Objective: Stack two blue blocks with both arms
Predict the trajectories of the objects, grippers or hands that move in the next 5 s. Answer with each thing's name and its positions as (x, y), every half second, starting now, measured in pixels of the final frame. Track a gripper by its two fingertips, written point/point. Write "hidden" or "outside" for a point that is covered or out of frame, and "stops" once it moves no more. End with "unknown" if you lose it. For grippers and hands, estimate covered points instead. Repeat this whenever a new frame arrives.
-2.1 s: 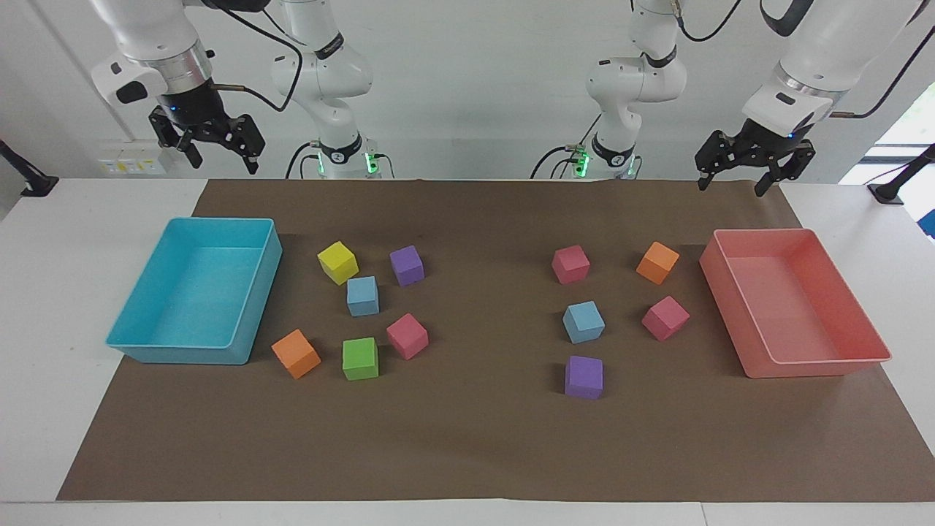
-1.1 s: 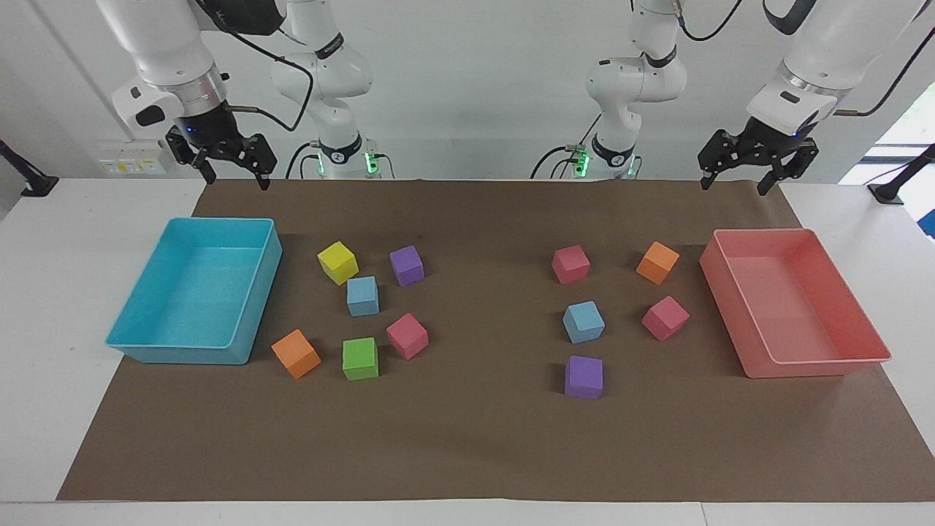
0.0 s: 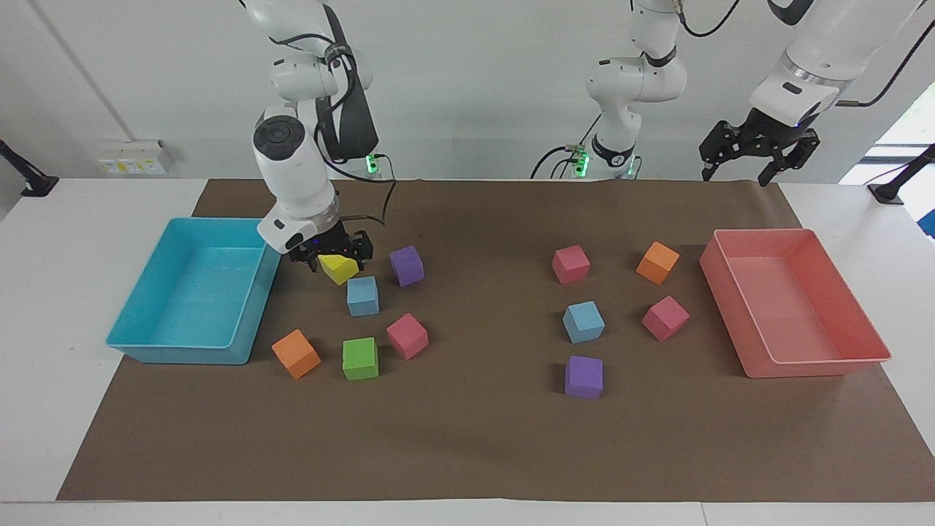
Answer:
blue block: (362, 295) (362, 295) (362, 295) (362, 295) (360, 296) (358, 294) (365, 281) (428, 286) (480, 296) (497, 300) (496, 301)
robot's left gripper: (709, 177)/(762, 181) (710, 178)/(762, 182) (711, 179)/(764, 183) (711, 180)/(764, 184) (712, 181)/(765, 185) (712, 181)/(766, 185) (714, 183)/(767, 186) (712, 183)/(765, 187) (702, 199)/(754, 203) (646, 245)/(694, 248) (604, 289)/(647, 288)
robot's right gripper: (316, 270)/(359, 268) (335, 287)/(375, 285) (341, 296)/(380, 293) (343, 295)/(381, 293) (351, 295)/(374, 296) (349, 289)/(372, 290) (350, 276)/(375, 274) (418, 283)/(442, 281) (465, 294)/(488, 292) (483, 298)/(506, 297) (482, 299)/(504, 299)

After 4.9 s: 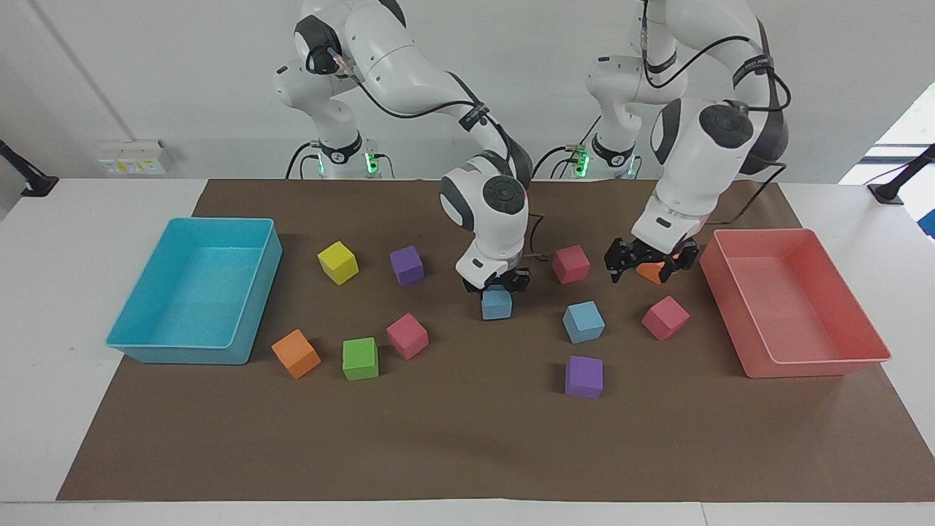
blue block: (583, 321) (583, 321) (583, 321) (583, 321) (583, 321) (584, 323) (589, 319) (582, 303) (536, 289) (505, 283) (494, 282)
robot's left gripper: (617, 281)/(661, 280) (583, 305)/(623, 302) (576, 315)/(615, 311) (561, 325)/(599, 321) (561, 328)/(598, 323) (569, 331)/(592, 327) (573, 327)/(596, 323) (570, 310)/(596, 308) (519, 291)/(544, 292) (487, 286)/(511, 287) (479, 288)/(503, 287)
robot's right gripper: (482, 299)/(505, 299) (479, 299)/(501, 299) (468, 297)/(507, 297) (451, 286)/(494, 288) (436, 292)/(477, 287) (448, 303)/(474, 297) (461, 302)/(461, 302) (465, 304)/(465, 304) (459, 308)/(460, 308) stops

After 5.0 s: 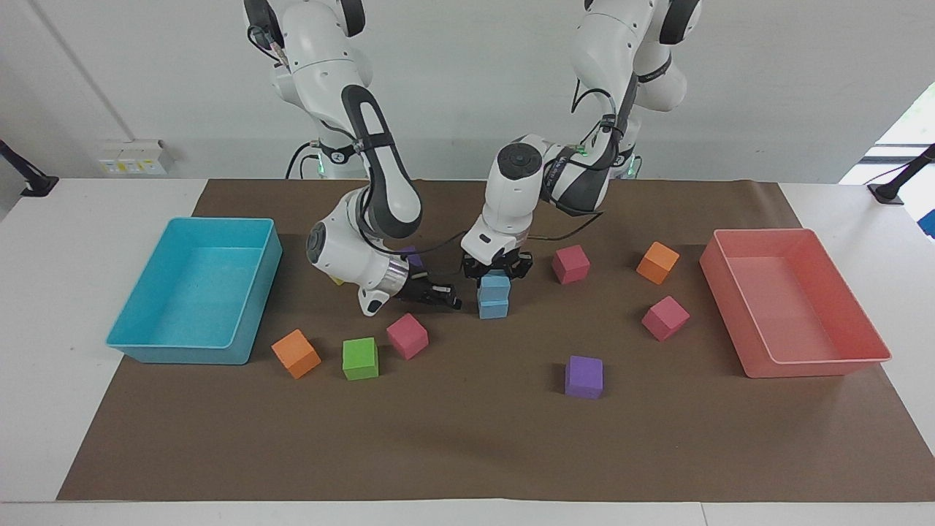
robot's left gripper: (479, 287)/(503, 287) (478, 288)/(502, 288) (479, 289)/(503, 288) (480, 290)/(504, 289) (480, 290)/(504, 289) (474, 289)/(510, 287) (472, 287)/(512, 286) (500, 263)/(543, 261) (599, 262)/(646, 262) (658, 233)/(708, 237) (679, 214)/(728, 216)
robot's right gripper: (458, 307)/(458, 307) (458, 307)/(458, 307) (458, 307)/(458, 307) (458, 307)/(458, 307) (458, 307)/(458, 307) (458, 307)/(458, 307) (458, 307)/(458, 307) (459, 306)/(459, 306) (449, 303)/(454, 302) (403, 292)/(431, 289) (336, 276)/(379, 274)

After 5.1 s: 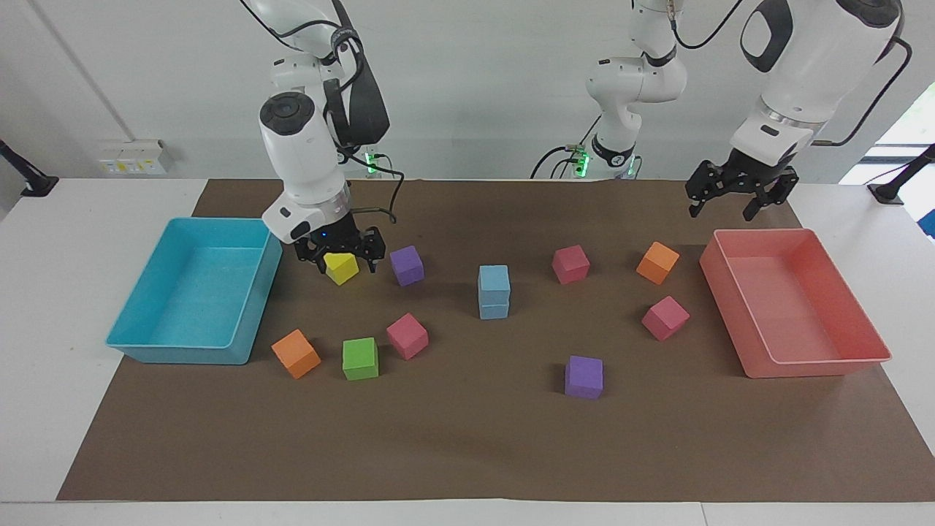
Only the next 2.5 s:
robot's left gripper: (694, 214)/(744, 217) (700, 206)/(752, 211) (691, 201)/(742, 206) (697, 197)/(749, 202) stops
robot's right gripper: (326, 271)/(371, 271) (283, 228)/(335, 230) (223, 178)/(276, 186) (173, 157)/(224, 167) (190, 169)/(241, 177) (199, 168)/(250, 174)

